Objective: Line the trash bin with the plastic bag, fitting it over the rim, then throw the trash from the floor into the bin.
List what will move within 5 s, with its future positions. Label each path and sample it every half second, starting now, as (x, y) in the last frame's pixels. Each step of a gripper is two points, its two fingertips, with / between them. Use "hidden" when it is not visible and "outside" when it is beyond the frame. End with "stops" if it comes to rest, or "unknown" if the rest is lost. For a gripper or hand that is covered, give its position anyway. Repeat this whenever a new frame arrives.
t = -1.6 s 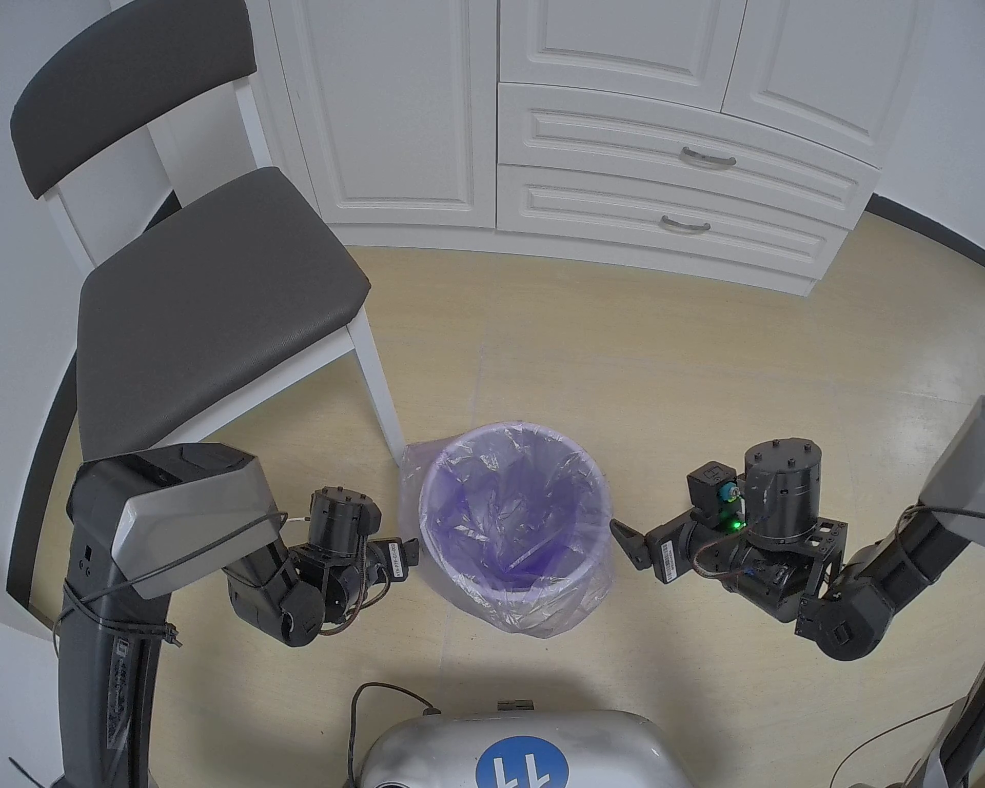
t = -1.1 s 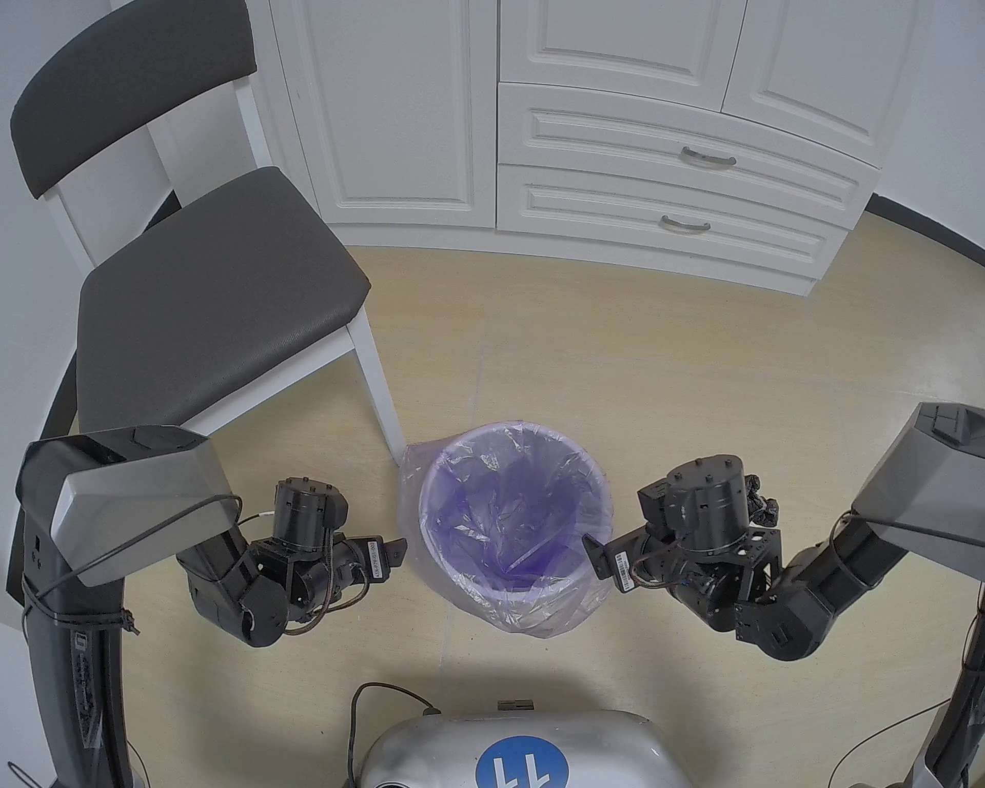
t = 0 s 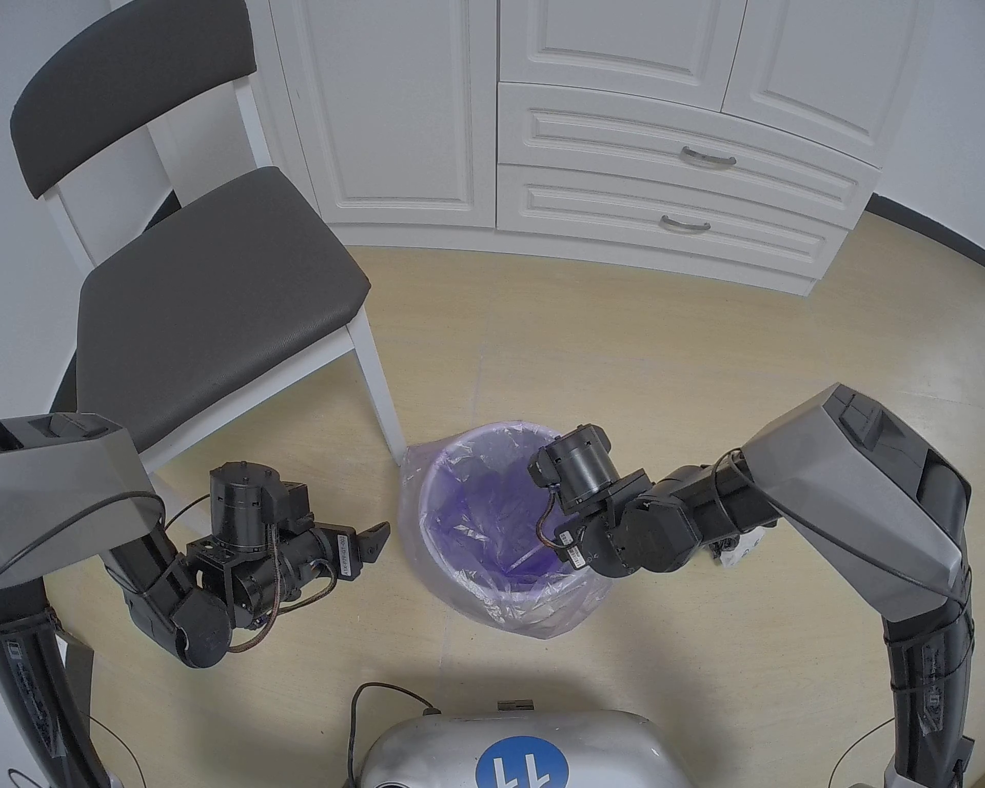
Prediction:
robot's left gripper: (311, 519)/(384, 528) (308, 515)/(380, 523) (308, 515)/(380, 524) (308, 517)/(380, 526) (307, 518)/(379, 526) (311, 522)/(382, 530) (317, 515)/(385, 521) (331, 464)/(395, 463) (366, 483)/(424, 486) (358, 493)/(416, 502) (334, 490)/(396, 500)
robot's right gripper: (572, 535)/(640, 496) (594, 526)/(666, 495) (600, 526)/(676, 499) (616, 527)/(689, 505) (619, 528)/(689, 510) (620, 552)/(688, 540) (636, 556)/(704, 543) (655, 530)/(724, 514) (664, 519)/(733, 503) (669, 516)/(738, 500) (673, 519)/(742, 500)

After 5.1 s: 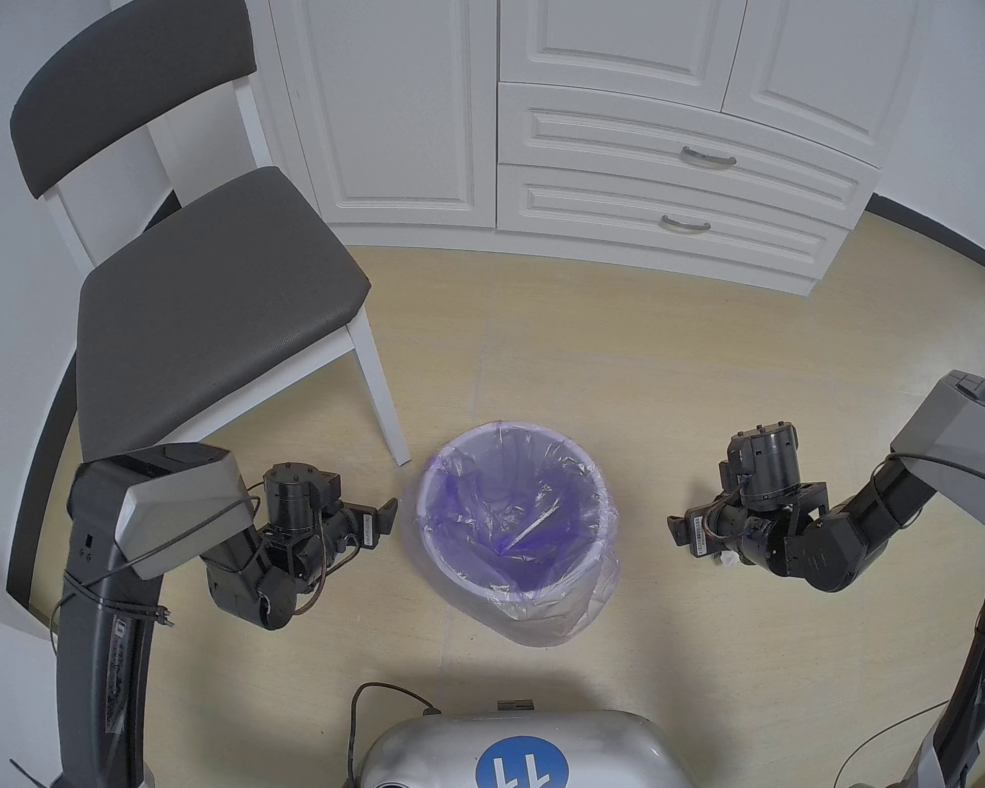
robot's left gripper: (329, 493)/(392, 503) (343, 493)/(417, 513) (370, 522)/(446, 547) (364, 541)/(439, 565) (371, 532)/(448, 556) (393, 538)/(468, 567) (389, 532)/(465, 562) (341, 512)/(419, 541) (332, 549)/(404, 579) (346, 527)/(410, 552) (355, 512)/(419, 533)
robot's right gripper: (675, 519)/(744, 500) (688, 507)/(758, 482) (698, 516)/(767, 485) (702, 520)/(770, 488) (704, 520)/(772, 488) (706, 522)/(774, 489) (710, 522)/(777, 489) (711, 520)/(778, 485) (713, 522)/(780, 487) (719, 519)/(785, 484) (721, 519)/(787, 484)

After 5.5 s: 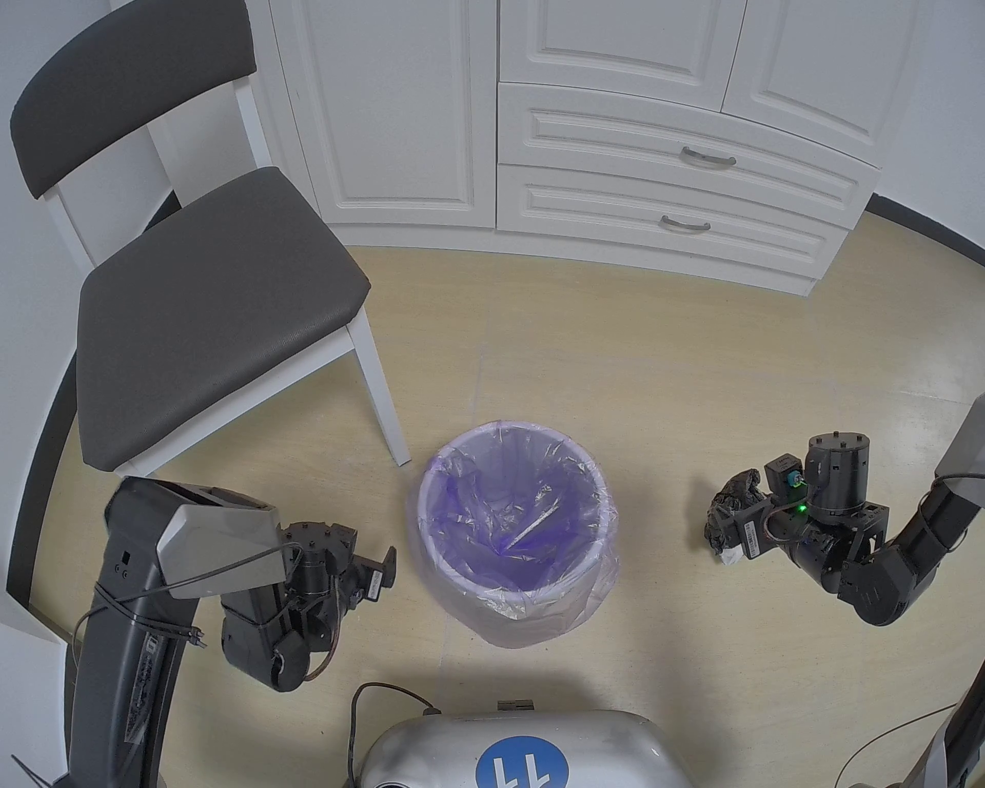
crumpled black and white trash: (740, 517) (740, 517) (740, 517) (740, 517) (740, 517) (740, 517) (740, 517) (740, 517) (735, 504) (733, 491) (748, 489)
robot's left gripper: (323, 530)/(388, 552) (300, 533)/(380, 560) (270, 514)/(363, 544) (239, 499)/(336, 532) (229, 469)/(330, 504) (233, 471)/(334, 505) (234, 474)/(335, 509) (232, 474)/(333, 510) (229, 474)/(330, 509) (226, 471)/(327, 507) (221, 466)/(323, 504)
robot's right gripper: (722, 509)/(788, 474) (765, 492)/(835, 451) (777, 503)/(840, 479) (787, 449)/(841, 448) (767, 485)/(816, 485) (743, 500)/(789, 505) (731, 492)/(774, 500) (728, 498)/(771, 506) (750, 502)/(752, 502) (737, 483)/(740, 483) (752, 484)/(754, 483)

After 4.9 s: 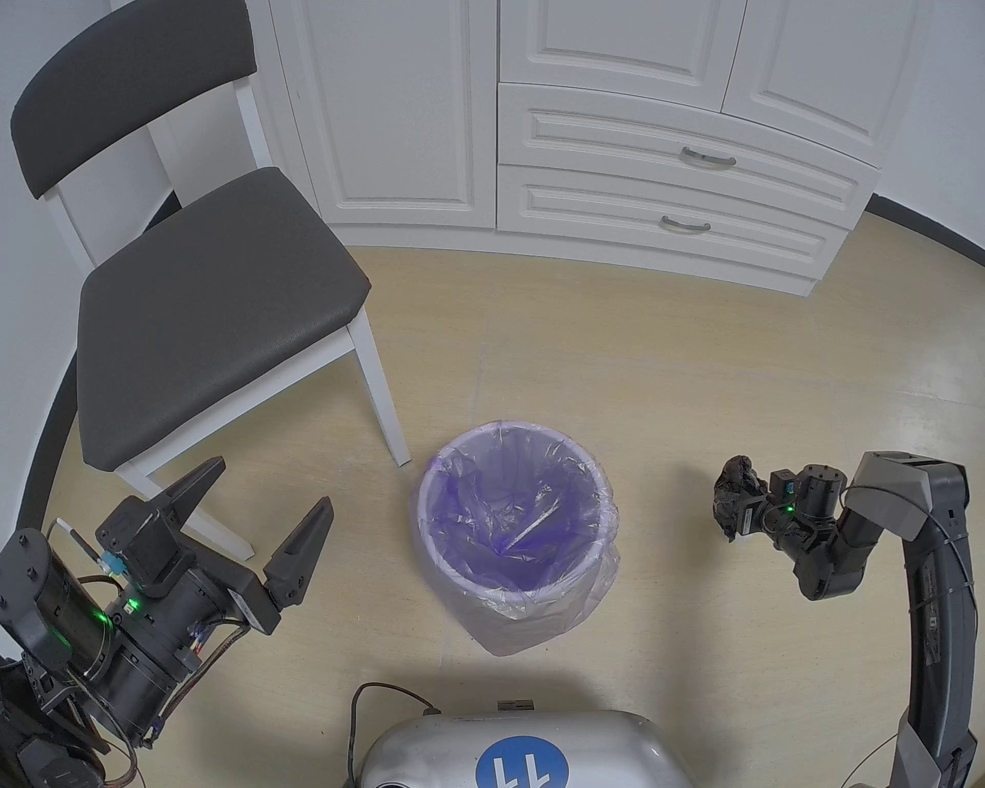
crumpled black and white trash: (740, 497) (777, 454) (751, 460) (639, 481) (534, 485) (505, 483) (512, 503) (513, 518) (512, 523) (511, 527) (510, 532)
robot's left gripper: (221, 466)/(324, 505) (217, 462)/(321, 502) (191, 442)/(294, 483) (130, 400)/(232, 438) (99, 377)/(199, 409) (87, 368)/(186, 398) (82, 366)/(181, 395) (83, 368)/(182, 398) (84, 370)/(183, 400) (85, 374)/(185, 405) (87, 377)/(186, 410)
robot's right gripper: (746, 489)/(749, 488) (784, 444)/(787, 442) (765, 446)/(769, 443) (666, 462)/(671, 460) (537, 466)/(542, 465) (515, 470)/(519, 470) (521, 498)/(525, 498) (514, 492)/(518, 491) (505, 452)/(508, 452) (512, 520)/(516, 519) (510, 524)/(514, 522)

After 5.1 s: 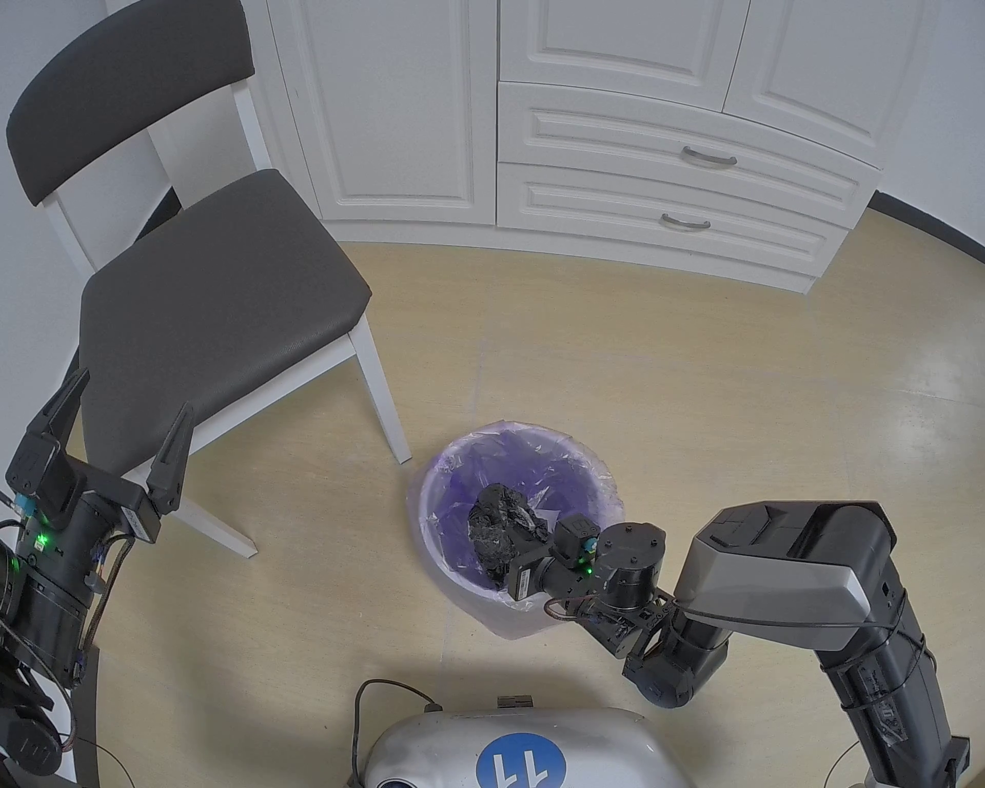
crumpled black and white trash: (509, 533) (511, 505) (520, 496) (519, 503) (516, 511) (514, 518) stops
robot's left gripper: (87, 378)/(186, 410) (86, 377)/(185, 410) (87, 379)/(187, 414) (88, 381)/(188, 416) (89, 382)/(188, 417) (93, 389)/(192, 426) (113, 415)/(210, 450) (89, 409)/(182, 430) (1, 377)/(79, 368) outside/(5, 381) outside
robot's right gripper: (510, 522)/(514, 521) (515, 493)/(519, 492) (527, 485)/(531, 484) (511, 494)/(543, 486) (487, 483)/(556, 465) (517, 450)/(593, 425) (680, 442)/(756, 416) (892, 462)/(954, 452) outside outside outside

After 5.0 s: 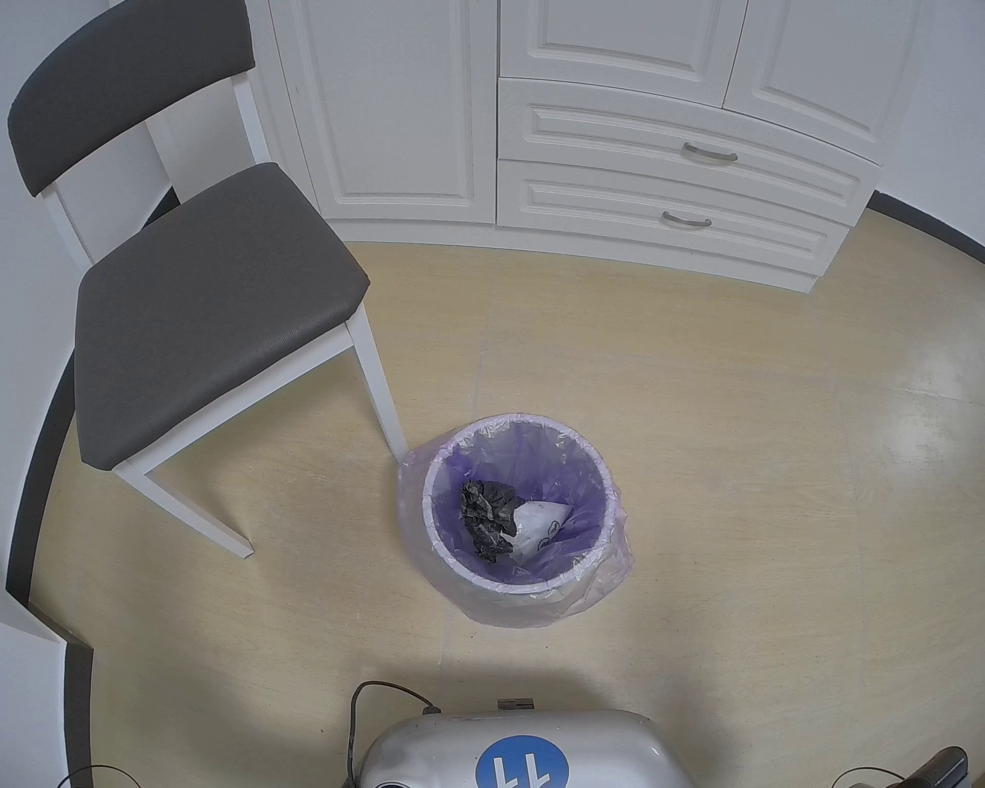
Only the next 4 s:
robot's left gripper: outside outside outside outside/(19, 623) outside/(60, 658) (7, 645)/(75, 667) (30, 648)/(100, 684) (41, 660)/(111, 694) (41, 660)/(110, 693)
robot's right gripper: outside outside outside outside (942, 645)/outside (918, 670)/(969, 635) stops

